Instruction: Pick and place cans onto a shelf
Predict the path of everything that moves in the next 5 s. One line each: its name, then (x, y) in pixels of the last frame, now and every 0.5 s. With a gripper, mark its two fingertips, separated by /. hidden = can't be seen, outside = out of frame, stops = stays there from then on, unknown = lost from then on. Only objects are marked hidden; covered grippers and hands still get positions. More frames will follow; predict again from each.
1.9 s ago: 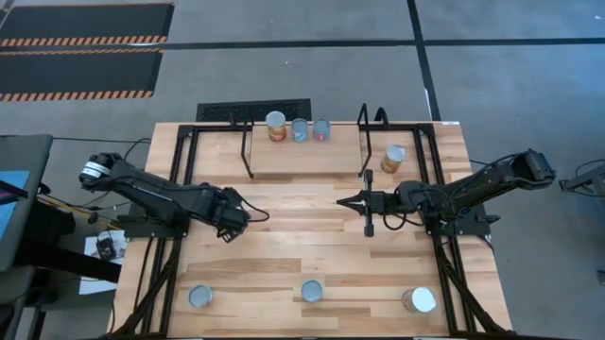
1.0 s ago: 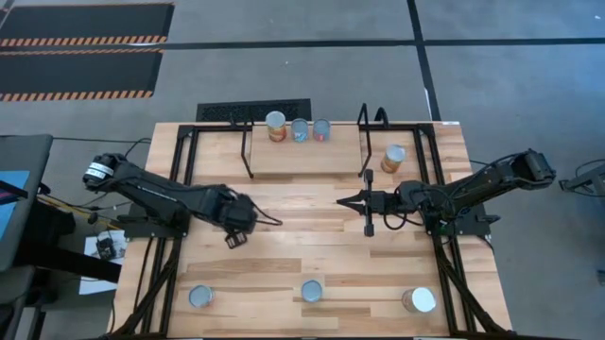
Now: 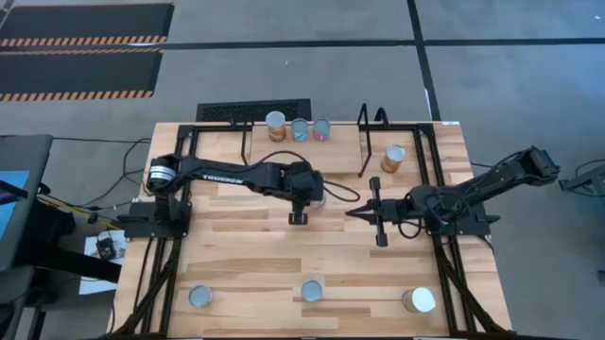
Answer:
robot's left gripper: (310, 196)/(310, 196) (310, 196)/(310, 196) (309, 190)/(309, 194) (285, 189)/(285, 190) (253, 191)/(253, 191) (243, 189)/(243, 189) (243, 182)/(243, 182) stops
robot's right gripper: (346, 213)/(346, 213) (346, 214)/(346, 213) (346, 214)/(346, 213) (345, 213)/(345, 213) (331, 205)/(331, 205) (310, 202)/(310, 201) (306, 196)/(306, 186) (309, 198)/(307, 190) (310, 189)/(310, 188) (334, 136)/(334, 136) (339, 129)/(340, 129)

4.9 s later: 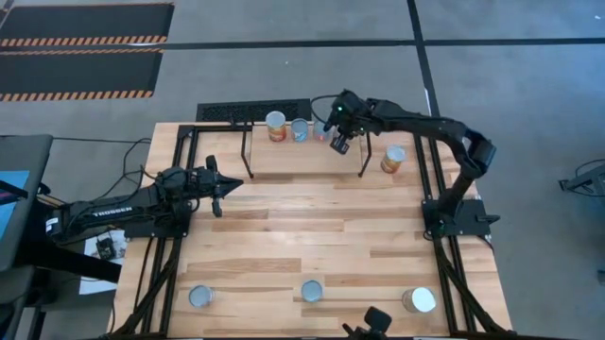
robot's left gripper: (244, 182)/(244, 182) (244, 181)/(244, 181) (244, 181)/(244, 181) (244, 181)/(244, 181) (244, 182)/(244, 182) (245, 187)/(245, 187) (259, 203)/(259, 203) (286, 237)/(286, 237) (315, 285)/(315, 286) (317, 297)/(316, 305) (311, 292)/(311, 292)
robot's right gripper: (340, 129)/(340, 129) (340, 125)/(340, 125) (341, 126)/(342, 124) (340, 126)/(342, 122) (332, 139)/(332, 139) (332, 189)/(332, 189) (345, 193)/(345, 193) (346, 207)/(346, 206) (359, 245)/(359, 245) (362, 269)/(362, 269) (361, 273)/(361, 273)

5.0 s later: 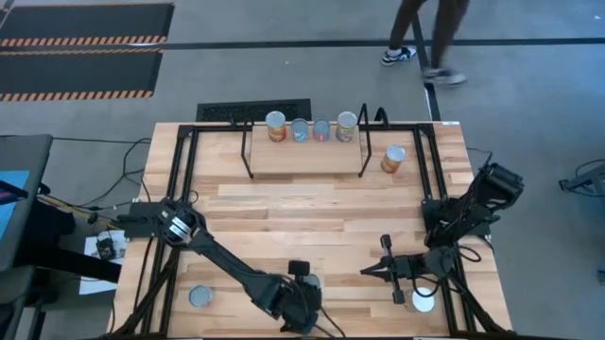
short can with green label: (310, 286) hidden hidden hidden hidden hidden hidden hidden (322, 147) stops
robot's left gripper: (311, 292)/(311, 292) (326, 215)/(326, 215) (326, 157)/(326, 157) (327, 152)/(327, 152) (327, 150)/(327, 151) (327, 147)/(328, 149) (330, 142)/(331, 144) (351, 168)/(351, 168) (331, 197)/(331, 197) (293, 213)/(293, 213) (285, 213)/(285, 213)
robot's right gripper: (361, 273)/(361, 273) (357, 267)/(357, 267) (348, 247)/(348, 246) (347, 241)/(347, 241) (351, 243)/(351, 243) (351, 243)/(351, 243) (350, 243)/(350, 243) (358, 248)/(358, 247) (352, 245)/(352, 245) (356, 262)/(356, 261) (384, 297)/(385, 294)

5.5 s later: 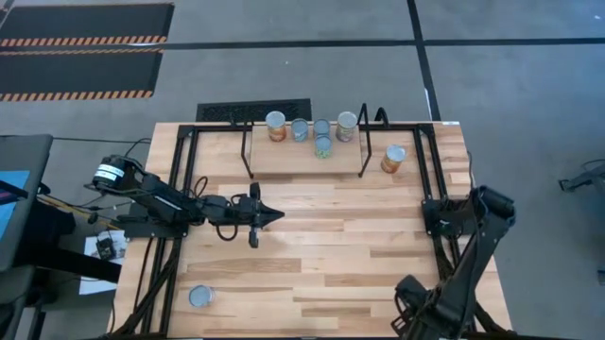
robot's right gripper: (416, 315)/(426, 307) (416, 306)/(426, 299) (413, 308)/(423, 301) (411, 301)/(419, 296) (408, 297)/(413, 293) (392, 278)/(392, 277) (344, 236)/(344, 236) (334, 176)/(335, 175) (340, 154)/(340, 154) (341, 151)/(341, 151) (343, 148)/(344, 145)

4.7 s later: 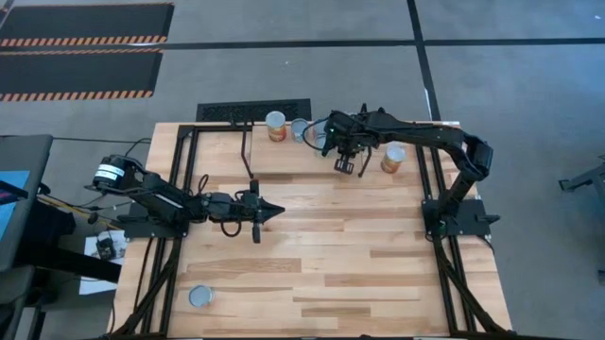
short can with orange label: (201, 296) (201, 296) (201, 296) (201, 296) (201, 296) hidden hidden hidden hidden hidden (307, 179)
robot's left gripper: (285, 209)/(285, 209) (285, 209)/(285, 209) (285, 209)/(285, 209) (285, 213)/(285, 213) (293, 235)/(293, 235) (261, 257)/(261, 257) (211, 296)/(215, 300) (202, 298)/(209, 305) (214, 294)/(214, 295) (275, 261)/(275, 261) (307, 201)/(307, 201)
robot's right gripper: (342, 150)/(342, 149) (344, 145)/(345, 141) (340, 141)/(340, 141) (332, 192)/(332, 191) (343, 220)/(343, 220) (339, 217)/(339, 217) stops

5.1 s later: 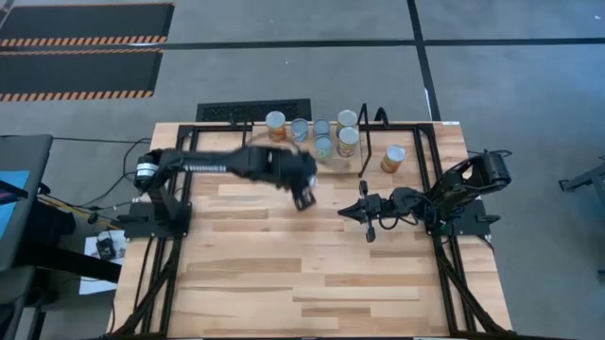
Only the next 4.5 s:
short can with orange label: (307, 179) (299, 145) hidden hidden hidden hidden hidden (299, 146) stops
robot's left gripper: (307, 185)/(307, 185) (302, 152)/(302, 153) (302, 152)/(302, 152) (305, 153)/(305, 153) (308, 149)/(308, 150) (307, 148)/(307, 148) (305, 145)/(308, 150) (306, 146)/(307, 149) (287, 173)/(288, 174) (269, 196)/(269, 197)

